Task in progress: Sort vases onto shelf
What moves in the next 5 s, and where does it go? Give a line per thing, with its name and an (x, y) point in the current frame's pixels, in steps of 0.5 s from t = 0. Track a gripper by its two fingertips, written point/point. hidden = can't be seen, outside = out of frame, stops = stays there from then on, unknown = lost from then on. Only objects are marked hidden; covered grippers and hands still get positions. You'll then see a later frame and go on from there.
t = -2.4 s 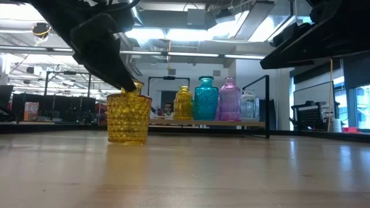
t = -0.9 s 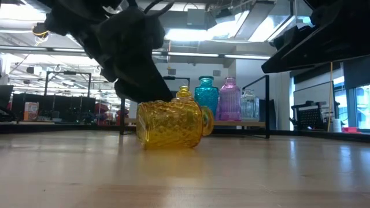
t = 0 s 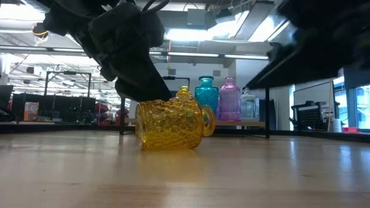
yellow textured glass vase: (174, 124) (174, 124) (166, 123) (174, 121) (186, 112) (191, 109) (186, 114) (184, 116) stops
robot's left gripper: (166, 108)/(168, 98) (166, 108)/(168, 98) (166, 107)/(167, 97) (154, 96)/(147, 75) (122, 71)/(113, 59) (118, 69)/(110, 61) (122, 68)/(115, 61) (139, 66)/(138, 61) (174, 75)/(181, 67) (186, 91)/(194, 89) (187, 95)/(193, 93)
robot's right gripper: (259, 84)/(250, 86) (218, 123)/(213, 124) (200, 126)/(198, 127) (203, 116)/(203, 115) (198, 76)/(197, 76) (200, 85)/(199, 85) (191, 94)/(189, 90) (222, 83)/(214, 74) (274, 136)/(264, 124) (272, 144)/(263, 132) (272, 144)/(263, 132)

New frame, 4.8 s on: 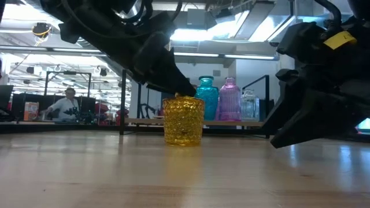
yellow textured glass vase: (184, 116) (182, 112) (180, 80) (179, 85) (178, 90) (179, 96) (181, 100) (181, 98) (181, 99) (182, 102) (183, 103)
robot's left gripper: (186, 94)/(194, 93) (188, 94)/(193, 93) (184, 65)/(191, 64) (178, 73)/(187, 73) (176, 77)/(185, 76) (178, 82)/(187, 81) (178, 87)/(187, 87) (179, 87)/(188, 86) (178, 88)/(188, 86) (180, 92)/(189, 91) (179, 90)/(192, 89)

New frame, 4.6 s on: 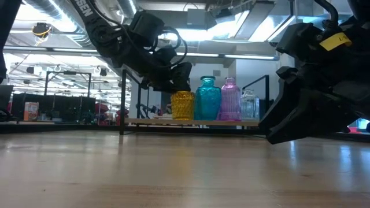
robot's left gripper: (180, 92)/(190, 91) (179, 88)/(191, 86) (177, 60)/(187, 58) (151, 38)/(150, 30) (130, 32)/(118, 19) (130, 33)/(118, 22) (130, 33)/(118, 22) (123, 50)/(112, 39) (110, 53)/(103, 43) (101, 55)/(94, 44) (101, 56)/(93, 46)
robot's right gripper: (268, 140)/(261, 129) (268, 140)/(261, 129) (268, 140)/(261, 129) (264, 134)/(256, 123) (240, 64)/(238, 65) (261, 60)/(261, 60) (285, 60)/(284, 61) (293, 58)/(293, 58) (294, 61)/(293, 61) (294, 66)/(294, 66) (295, 65)/(295, 65)

